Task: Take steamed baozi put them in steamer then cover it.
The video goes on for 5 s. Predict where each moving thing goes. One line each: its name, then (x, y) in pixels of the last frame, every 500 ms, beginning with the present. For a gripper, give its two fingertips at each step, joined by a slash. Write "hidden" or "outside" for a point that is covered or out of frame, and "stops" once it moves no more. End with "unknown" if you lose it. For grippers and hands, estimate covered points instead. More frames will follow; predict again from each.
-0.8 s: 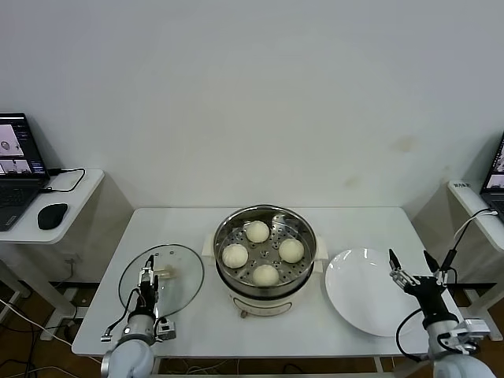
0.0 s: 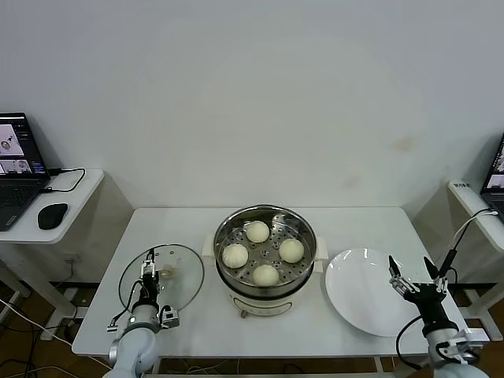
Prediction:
glass lid with cream handle: (161, 280) (161, 280) (162, 279) (161, 279) (155, 280) (152, 272) (161, 257) (178, 245) (225, 239) (263, 235) (265, 239)
robot's left gripper: (155, 249)/(160, 269) (152, 245)/(157, 264) (154, 246)/(158, 263) (153, 256)/(155, 261) (151, 257)/(151, 259) (143, 248)/(143, 250) (131, 231)/(132, 233) (159, 215)/(160, 217) (213, 211)/(213, 213) (257, 205)/(258, 207) (269, 209)/(269, 211)

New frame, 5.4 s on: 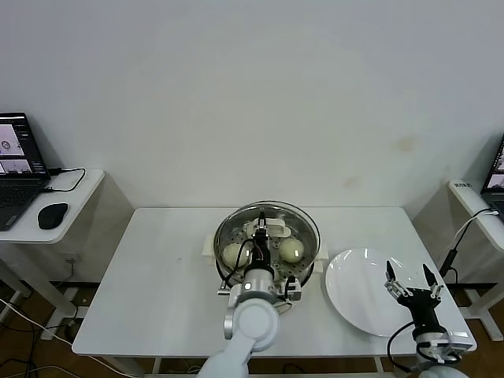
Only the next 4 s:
robot's left gripper: (267, 212)/(268, 214) (263, 215)/(263, 217) (261, 217)/(261, 219) (261, 219)/(261, 221) (263, 215)/(264, 230) (256, 214)/(263, 239) (199, 219)/(229, 239) (152, 265)/(186, 277) (139, 294)/(174, 303)
robot's right gripper: (428, 267)/(394, 262) (426, 266)/(393, 261) (424, 265)/(391, 261) (423, 266)/(390, 261) (421, 267)/(388, 262) (415, 272)/(383, 268) (402, 284)/(371, 280) (399, 298)/(367, 296) (396, 305)/(363, 304)

